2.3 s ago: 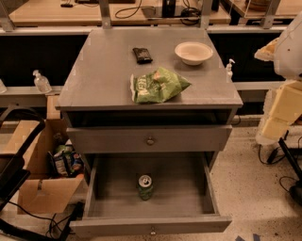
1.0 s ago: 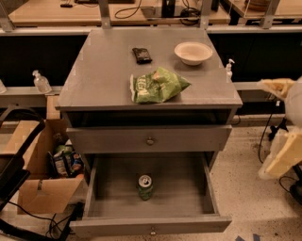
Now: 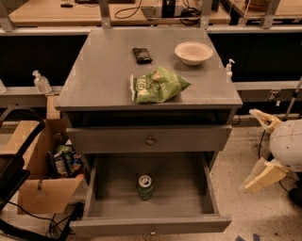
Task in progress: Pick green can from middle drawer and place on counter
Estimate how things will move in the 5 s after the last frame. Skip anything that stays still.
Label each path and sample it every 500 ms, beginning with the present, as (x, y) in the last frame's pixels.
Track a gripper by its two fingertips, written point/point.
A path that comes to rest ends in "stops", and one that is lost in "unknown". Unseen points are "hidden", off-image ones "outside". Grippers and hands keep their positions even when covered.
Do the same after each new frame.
robot gripper: (250, 111)/(244, 188) (234, 121)/(225, 190) (222, 134)/(208, 195) (214, 146)/(196, 201) (213, 149)/(195, 203) (196, 149)/(180, 199) (179, 152)/(165, 199) (169, 158)/(157, 205) (159, 163)/(151, 209) (151, 169)/(144, 205) (142, 174)/(137, 200)

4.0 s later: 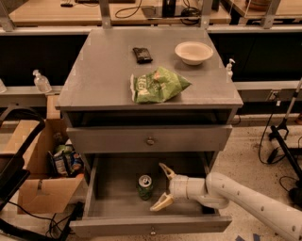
green can: (145, 187) (143, 189) (141, 190) (145, 185) (162, 167) (176, 143) (189, 113) (165, 79) (124, 59) (108, 58) (92, 56)
robot gripper: (159, 163)/(151, 209) (151, 169)/(144, 205) (142, 174)/(137, 200) (141, 171)/(138, 191) (158, 151)/(156, 172) (172, 124)/(170, 146) (184, 91)/(183, 115) (158, 57)/(154, 79) (118, 36)/(110, 56) (100, 34)/(91, 52) (83, 33)/(73, 49)

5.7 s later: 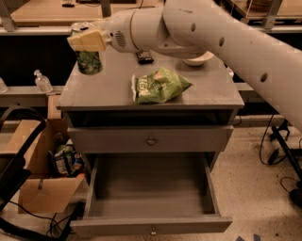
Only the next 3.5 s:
green can: (86, 48) (88, 44) (86, 54) (85, 64) (86, 67) (86, 67) (87, 66) (92, 64)
robot gripper: (78, 26)/(68, 40) (81, 24)/(72, 35) (80, 36)/(70, 46) (78, 48)/(69, 56) (82, 51)/(72, 59) (81, 51)/(72, 60) (83, 50)/(73, 60) (89, 48)/(71, 63)

